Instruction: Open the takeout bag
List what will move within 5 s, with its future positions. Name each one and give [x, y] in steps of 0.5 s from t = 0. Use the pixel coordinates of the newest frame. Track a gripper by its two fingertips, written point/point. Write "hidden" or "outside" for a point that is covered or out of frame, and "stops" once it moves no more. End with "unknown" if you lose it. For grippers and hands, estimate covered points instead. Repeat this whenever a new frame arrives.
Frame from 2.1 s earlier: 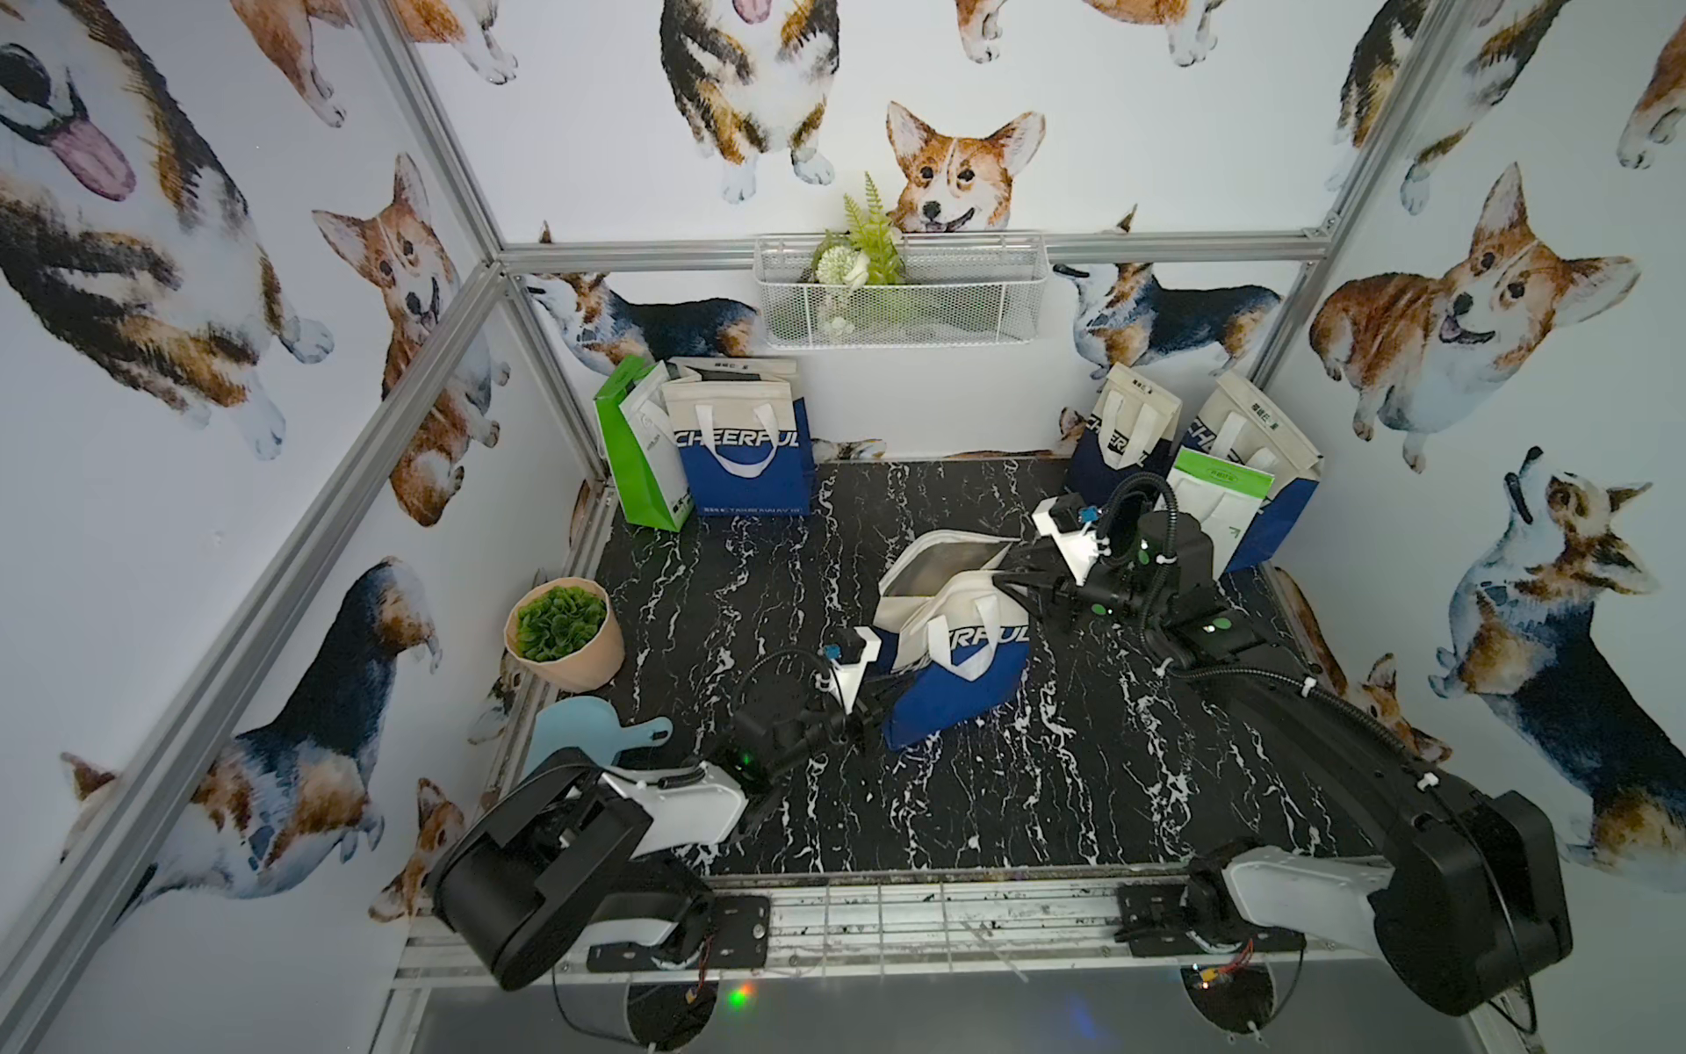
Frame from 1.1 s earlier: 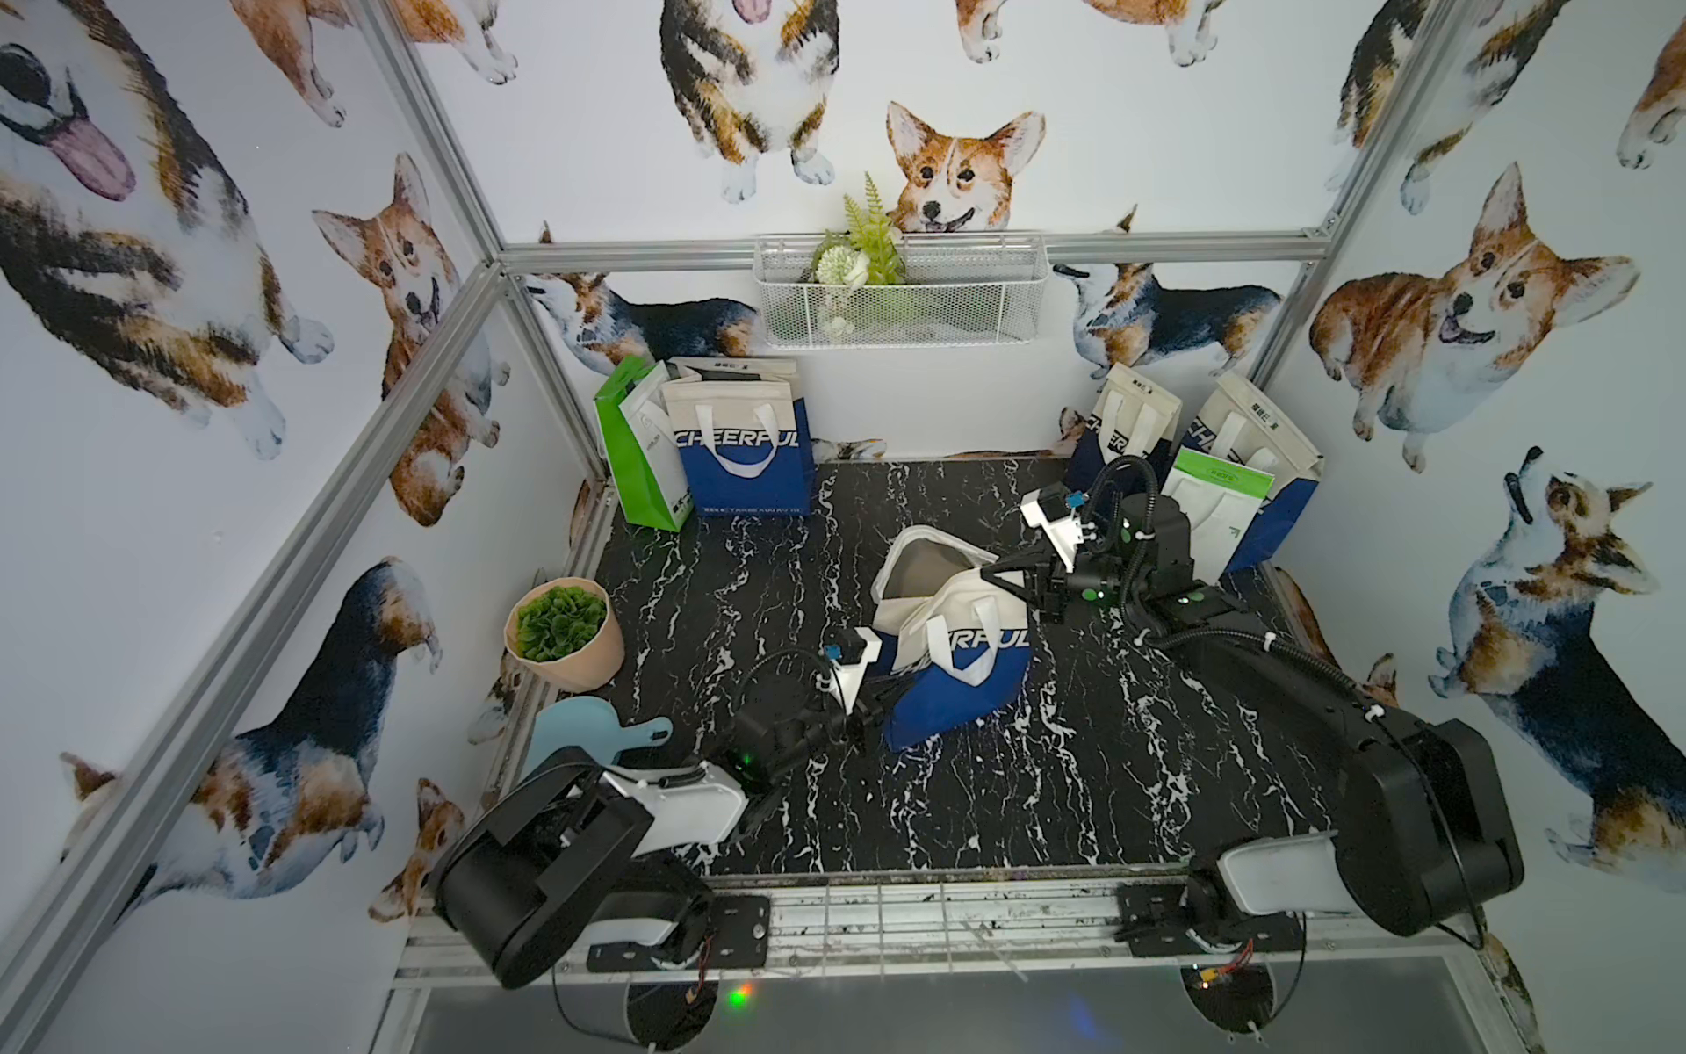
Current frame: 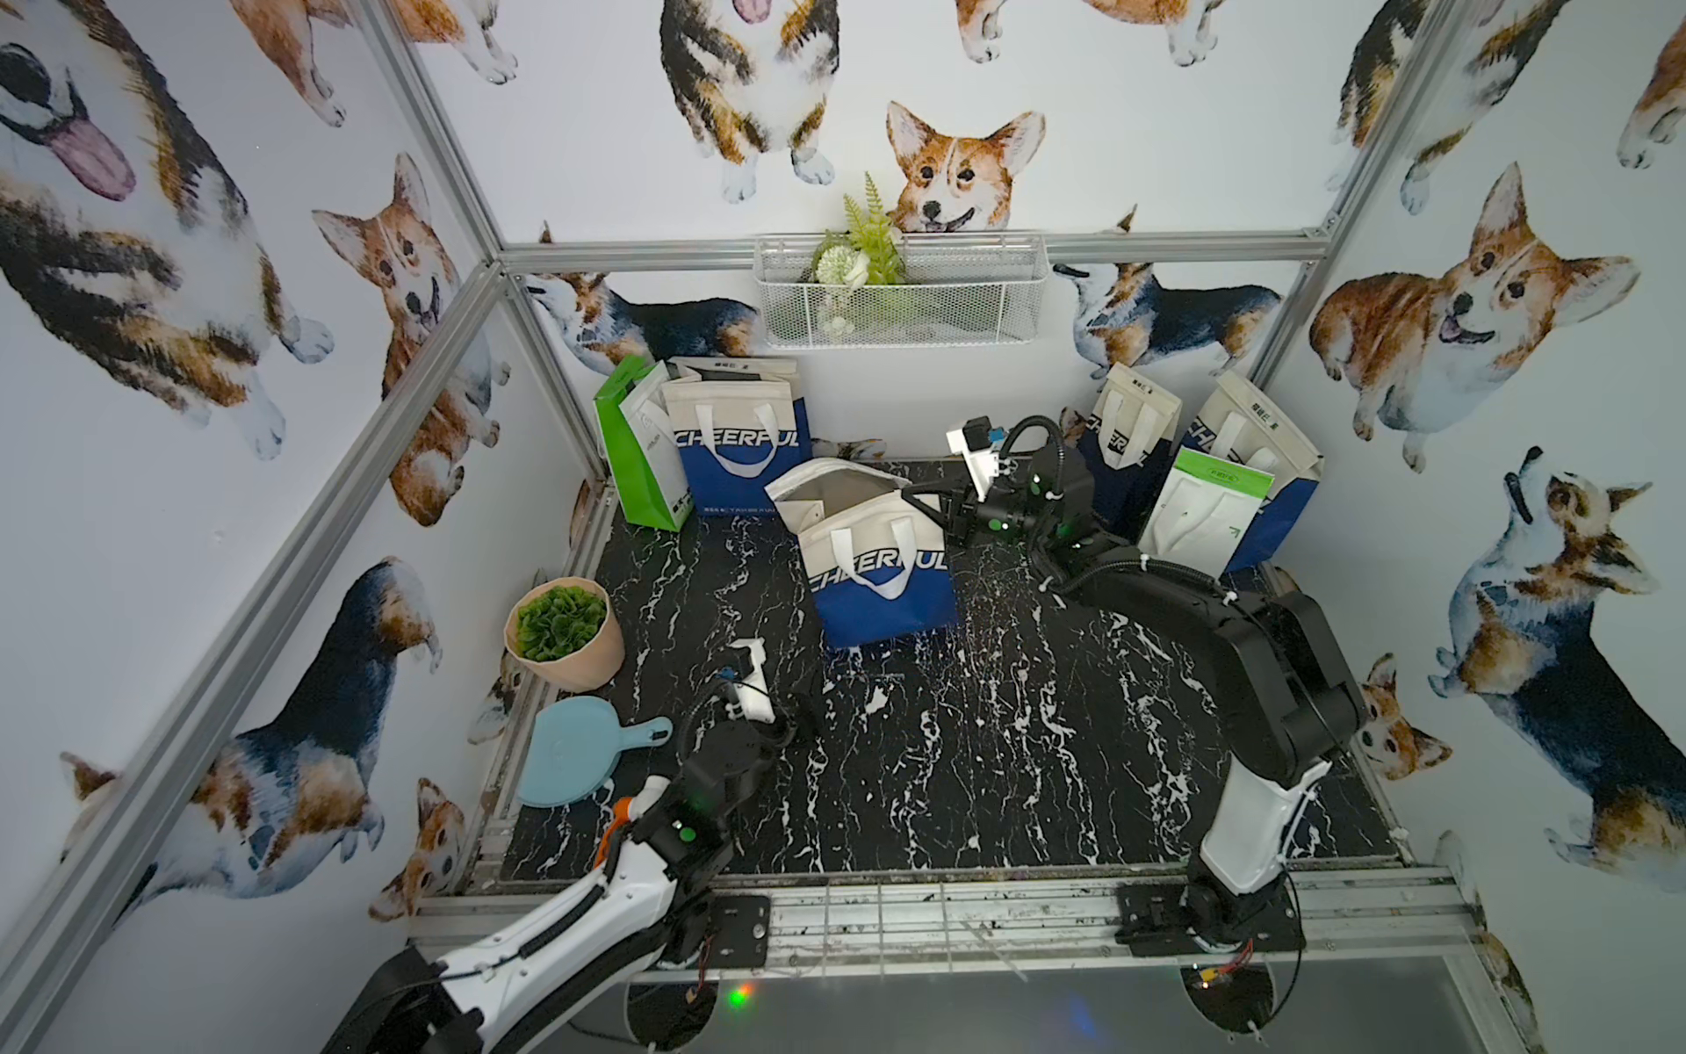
large blue and cream takeout bag: [869, 556] [783, 529] [719, 516] [700, 517] [693, 518] [691, 514] [689, 509] [678, 504] [657, 501] stops
left gripper: [830, 706]/[793, 682] [828, 717]/[791, 692] [821, 728]/[784, 702] [824, 731]/[787, 704] [824, 733]/[787, 706] [844, 670]/[810, 648] [852, 588]/[821, 570] [828, 532]/[799, 517] [815, 534]/[786, 519] [906, 612]/[884, 600] [956, 656]/[938, 646]
right gripper: [898, 495]/[906, 487] [816, 472]/[824, 464] [753, 463]/[761, 455] [733, 470]/[741, 462] [724, 485]/[736, 475] [810, 504]/[833, 489] [897, 517]/[924, 501] [923, 530]/[949, 511] [926, 531]/[953, 511] [1082, 527]/[1102, 500] [1198, 534]/[1215, 503]

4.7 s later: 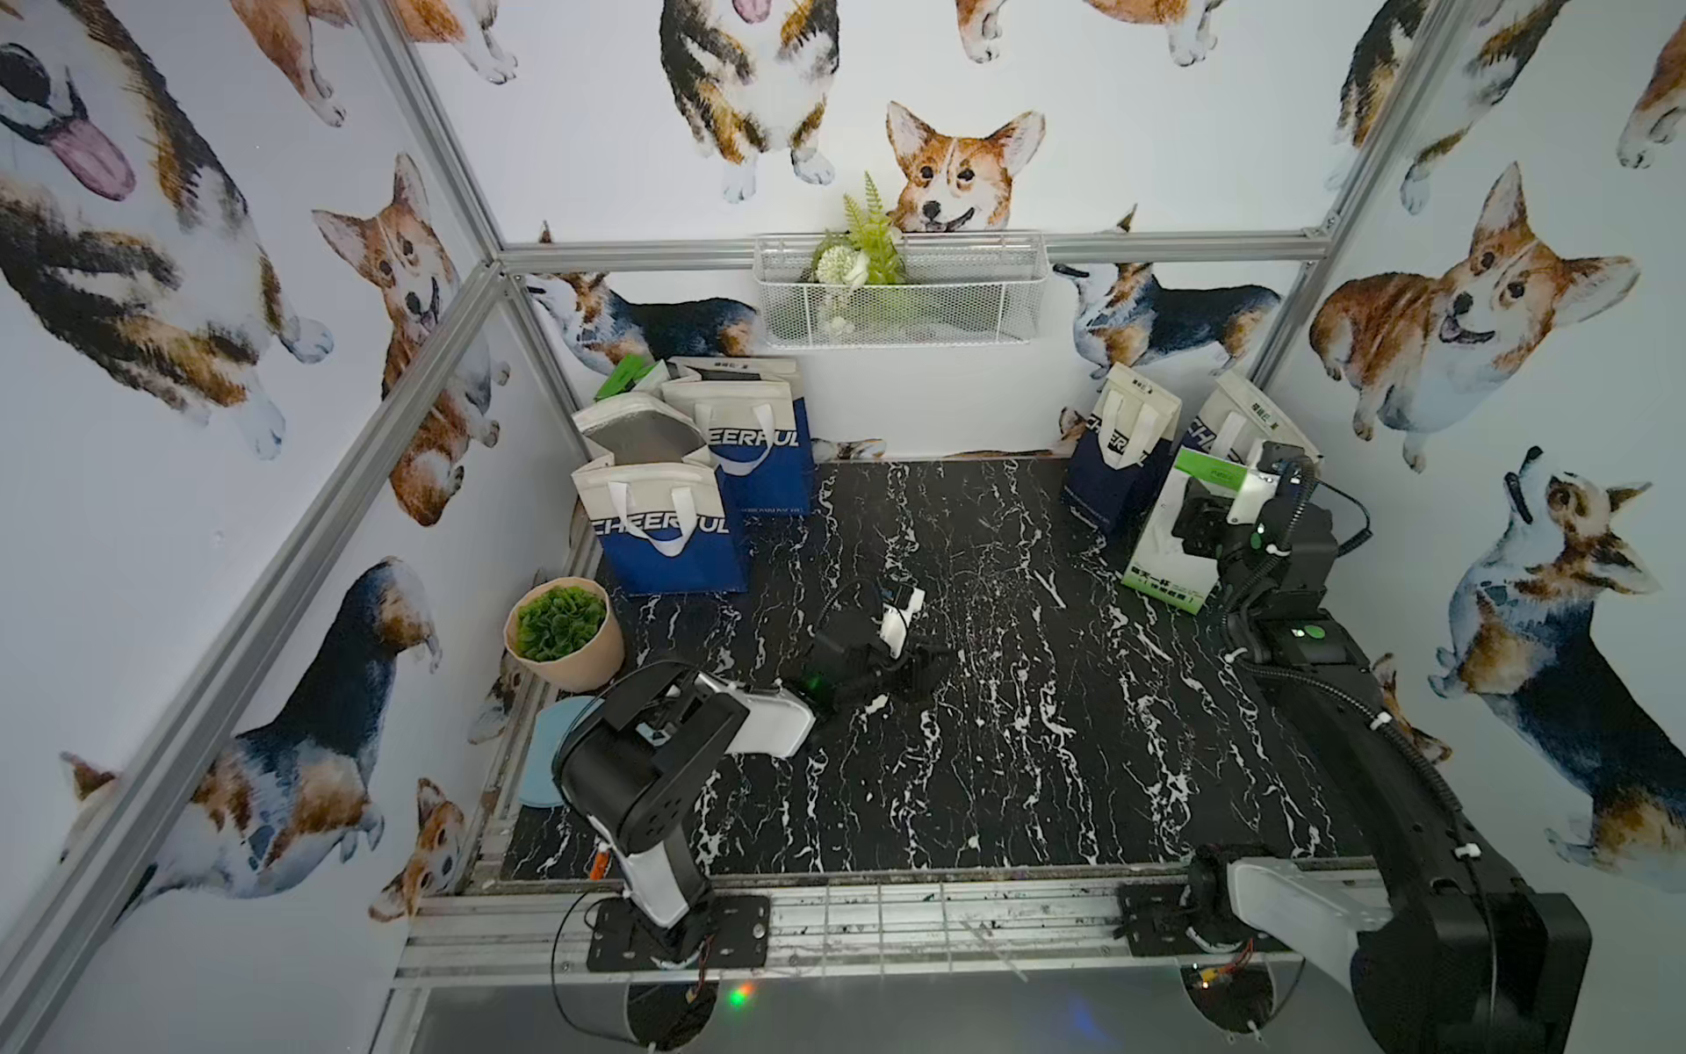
green and white takeout bag: [1196, 530] [1196, 530] [1196, 530] [1172, 519] [1121, 545] [1066, 577] [1007, 614] [994, 643] [1012, 650] [1027, 653] [1036, 653]
left gripper: [956, 656]/[938, 646] [956, 656]/[938, 646] [956, 656]/[938, 646] [956, 656]/[938, 646] [945, 660]/[927, 649] [933, 666]/[914, 652] [922, 673]/[903, 658] [930, 679]/[909, 667] [960, 684]/[943, 676] [988, 678]/[972, 667] [1000, 681]/[988, 670]
right gripper: [1172, 524]/[1188, 493] [1220, 543]/[1238, 511] [1207, 540]/[1220, 511] [1188, 540]/[1196, 516] [1132, 548]/[1140, 533] [1067, 572]/[1075, 562] [1014, 611]/[1022, 603] [1008, 645]/[1016, 637] [1034, 655]/[1042, 647] [1063, 660]/[1072, 651] [1073, 664]/[1082, 654]

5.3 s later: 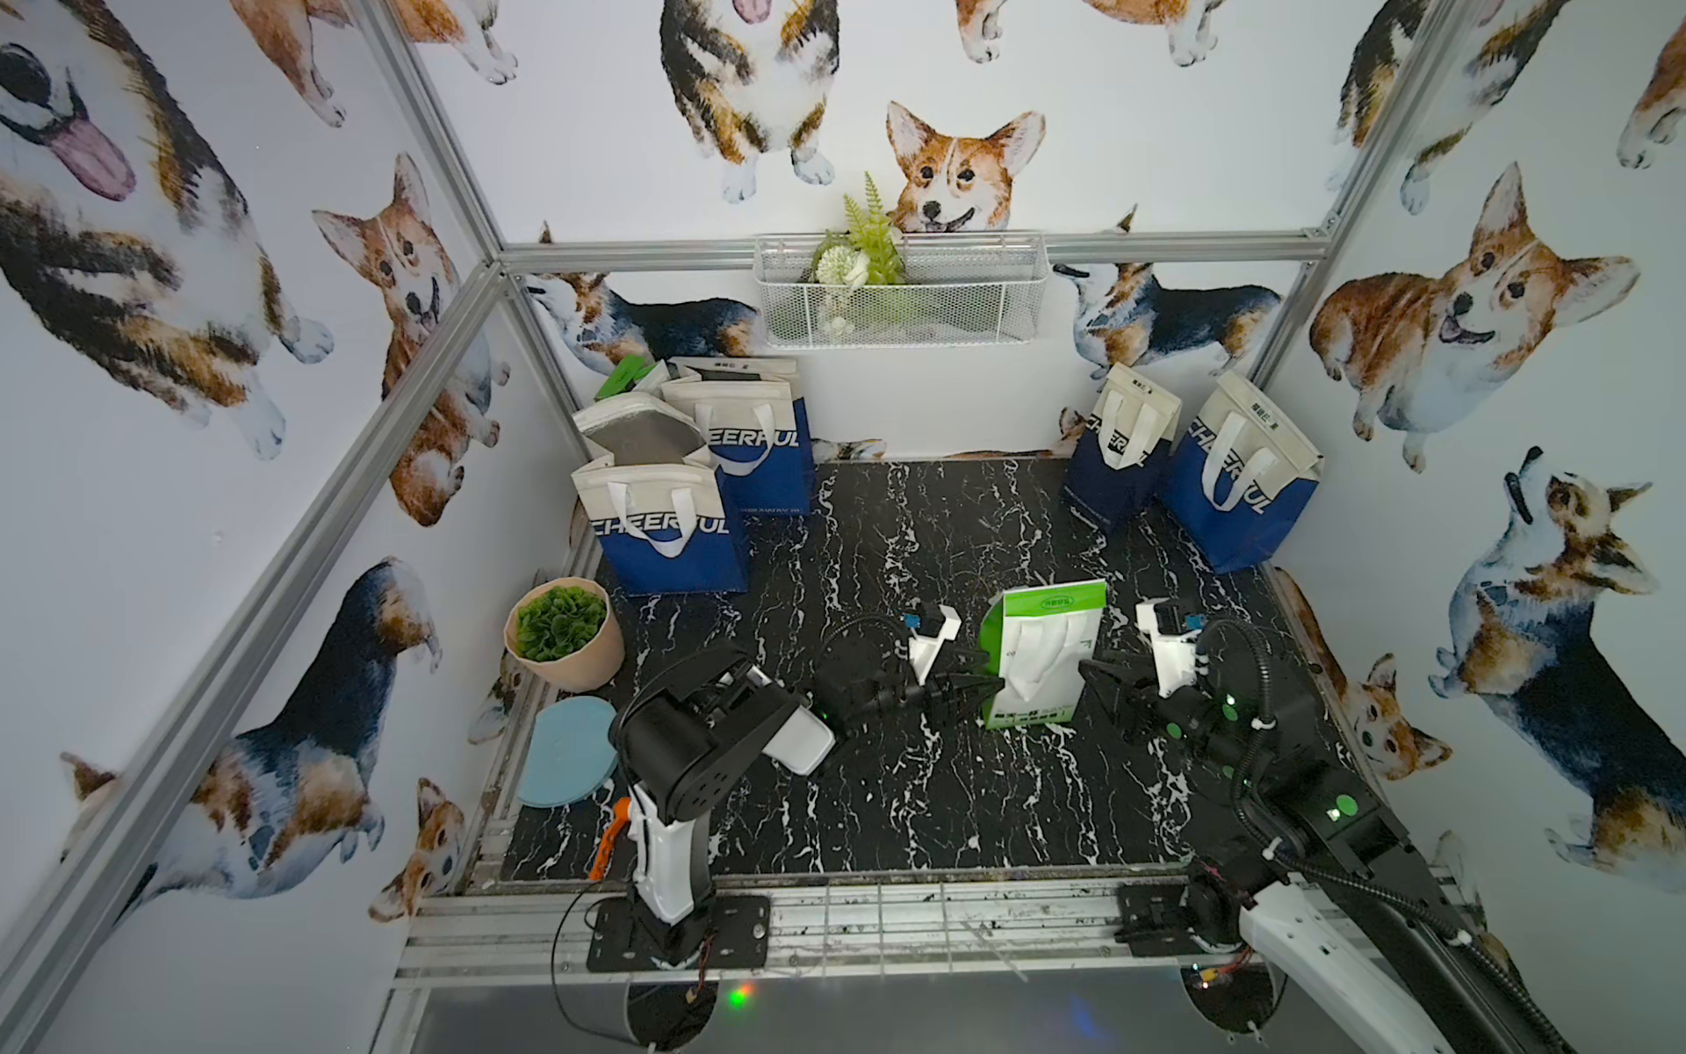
right gripper: [1078, 667]/[1088, 656] [1080, 667]/[1091, 656] [1083, 675]/[1096, 656] [1009, 675]/[1027, 644] [1009, 645]/[1015, 615] [1031, 638]/[1028, 607] [1024, 628]/[1018, 599] [1024, 618]/[1017, 600] [1035, 614]/[1030, 598] [1041, 619]/[1041, 599] [1049, 624]/[1049, 601]

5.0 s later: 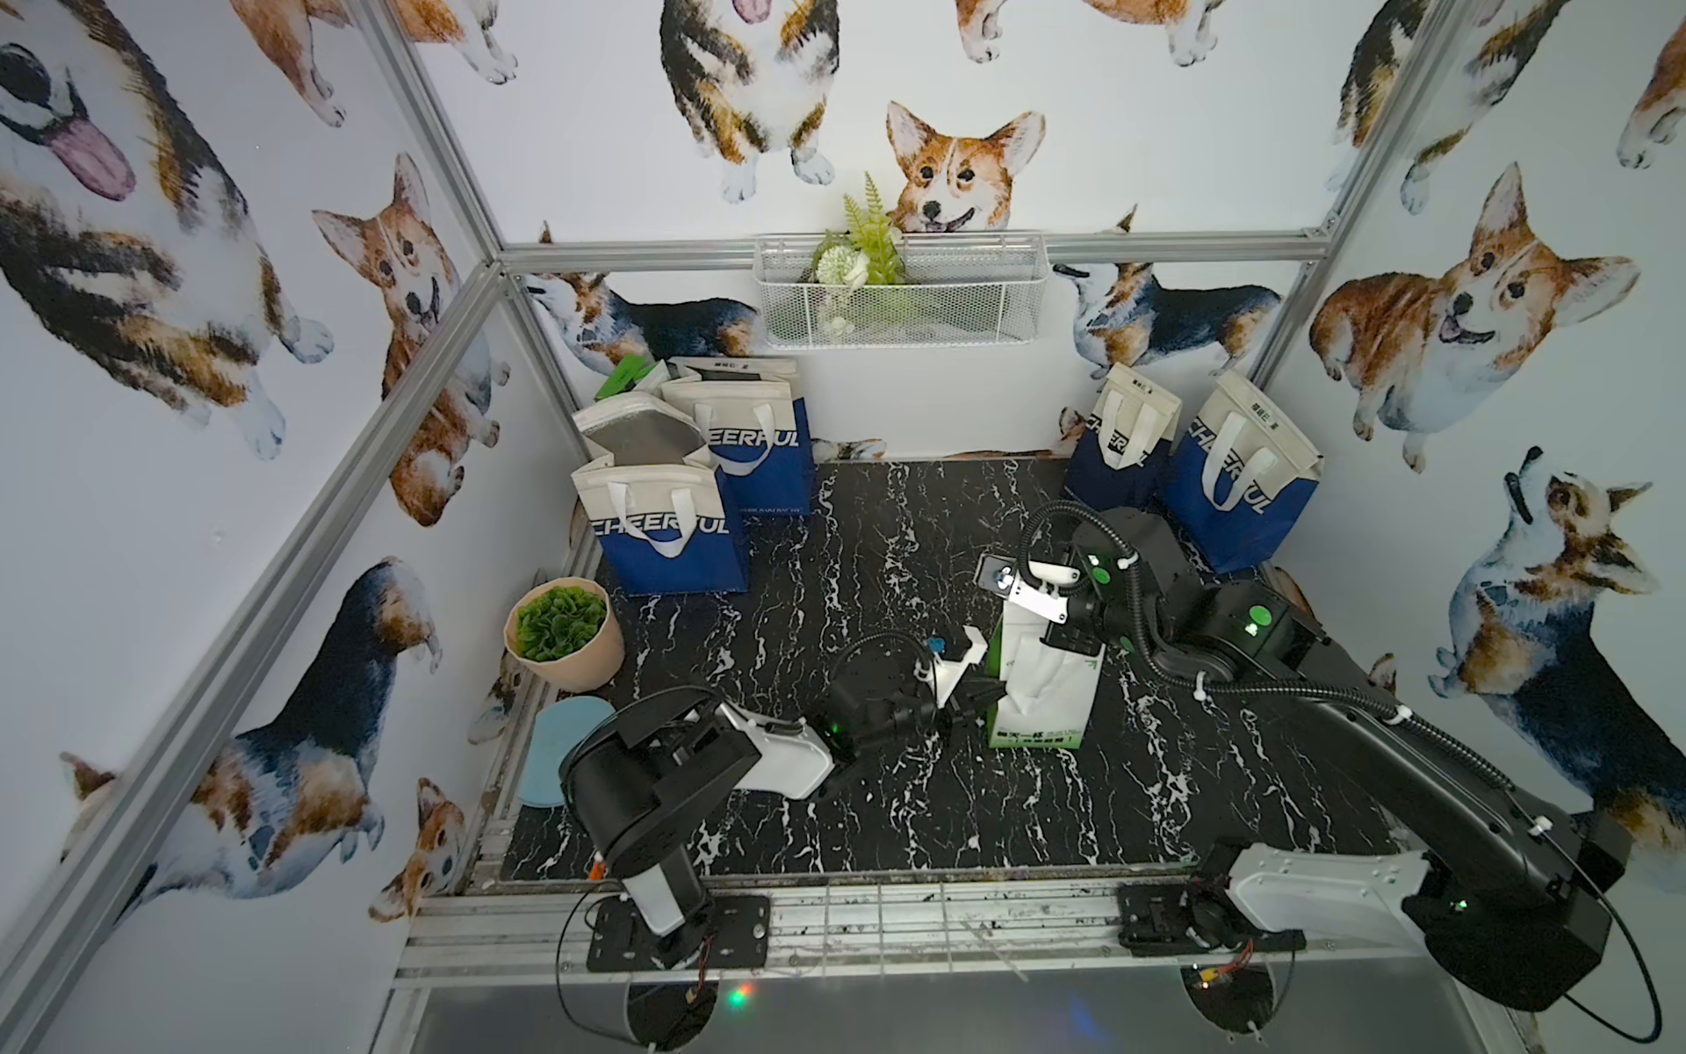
green and white takeout bag: [1049, 672] [1049, 662] [1046, 664] [1046, 662] [1037, 653] [991, 611] [907, 557] [814, 503] [782, 501] [759, 508] [759, 522]
left gripper: [1009, 688]/[998, 680] [1016, 685]/[1006, 677] [1017, 685]/[1006, 677] [1017, 685]/[1006, 677] [1002, 676]/[991, 668] [952, 642]/[941, 632] [878, 597]/[866, 585] [801, 551]/[785, 538] [777, 548]/[761, 535] [760, 551]/[744, 538] [775, 556]/[752, 542]
right gripper: [1049, 624]/[1049, 601] [1061, 634]/[1044, 593] [1059, 635]/[1043, 595] [1069, 630]/[1038, 588] [1076, 608]/[1032, 573] [1076, 617]/[1077, 593] [1065, 631]/[1095, 609] [1051, 638]/[1085, 614] [1035, 635]/[1070, 611] stops

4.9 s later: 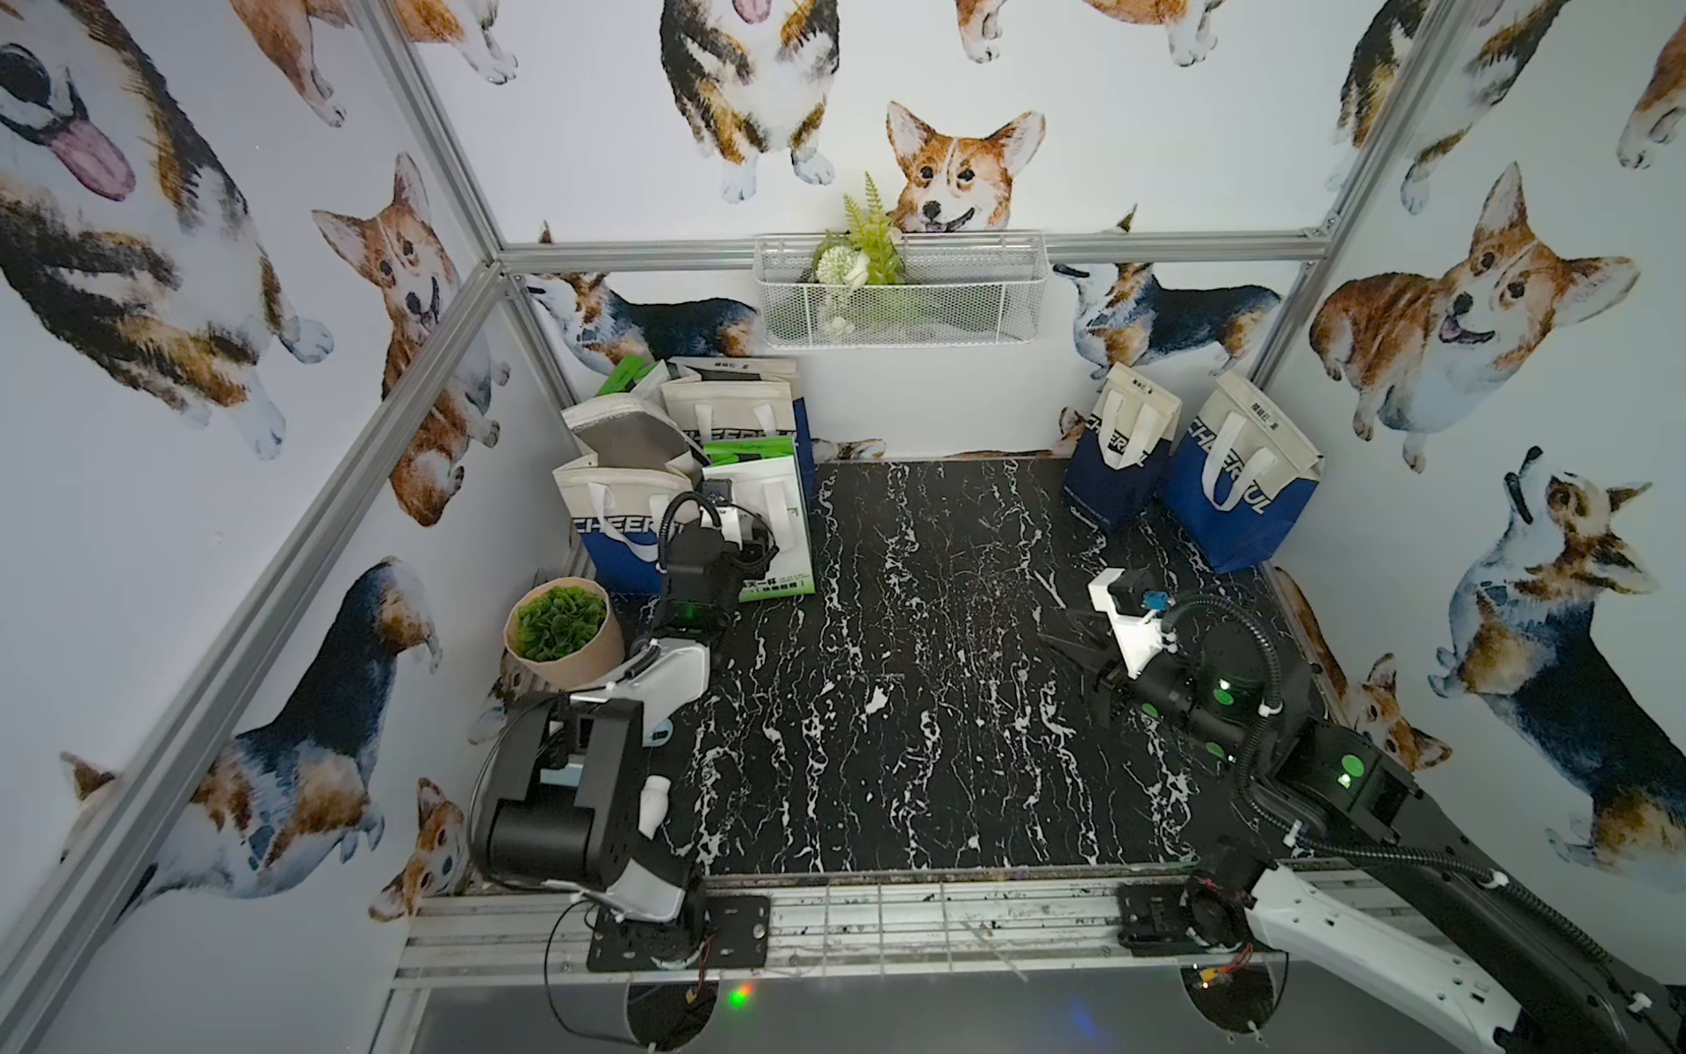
small navy and cream takeout bag: [1120, 451] [1120, 451] [1119, 451] [1118, 451] [1116, 451] [1102, 460] [1041, 514] [989, 610] [974, 653] [968, 653] [962, 672]
left gripper: [769, 551]/[748, 538] [815, 588]/[779, 575] [847, 617]/[810, 603] [876, 643]/[842, 628] [898, 665]/[867, 648] [898, 667]/[867, 648] [901, 676]/[870, 661] [908, 700]/[878, 685] [917, 711]/[887, 695] stops
right gripper: [1035, 635]/[1070, 611] [1033, 639]/[1067, 616] [1056, 580]/[1083, 559] [1086, 505]/[1103, 487] [1109, 446]/[1119, 431] [1100, 456]/[1107, 444] [1046, 507]/[1054, 498] [1006, 596]/[1014, 588] [997, 637]/[1005, 629] [991, 640]/[999, 632] [984, 665]/[992, 658]

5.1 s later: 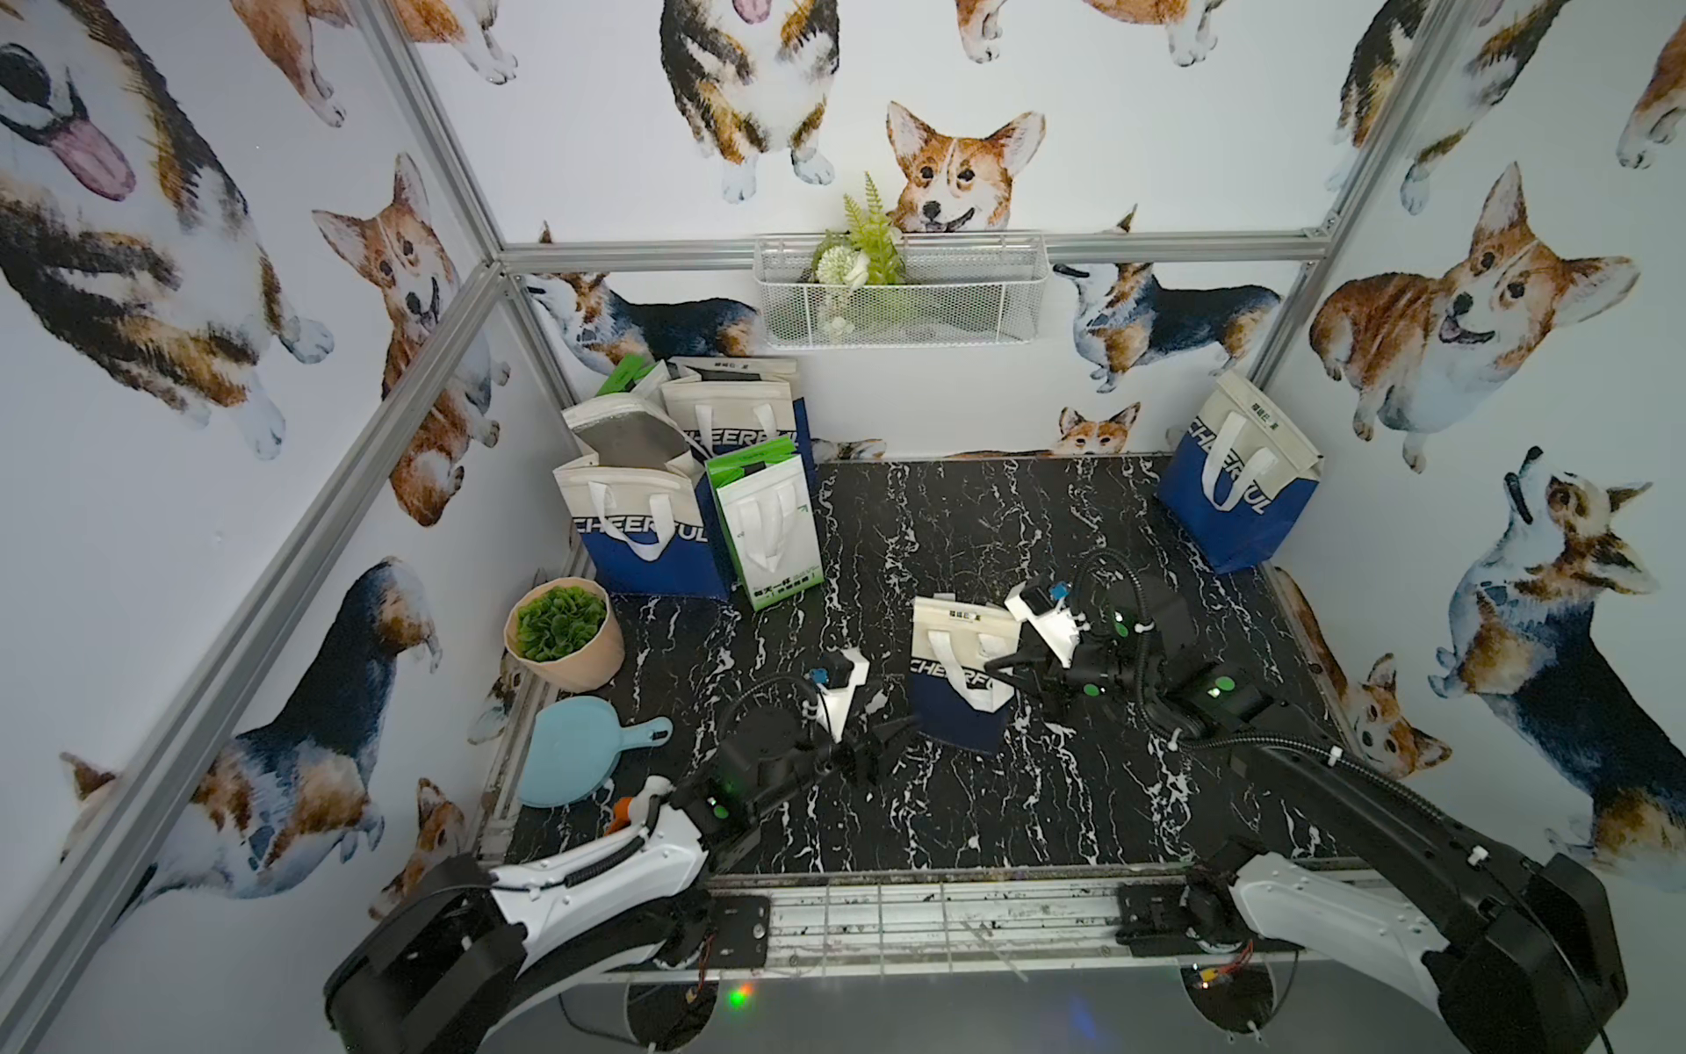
right gripper: [983, 669]/[991, 661] [972, 688]/[980, 680] [975, 686]/[983, 679] [977, 685]/[985, 677] [1006, 670]/[1029, 647] [987, 679]/[1006, 639] [934, 702]/[937, 645] [924, 688]/[928, 640] [915, 674]/[919, 634] [908, 658]/[911, 628] [912, 649]/[912, 624]

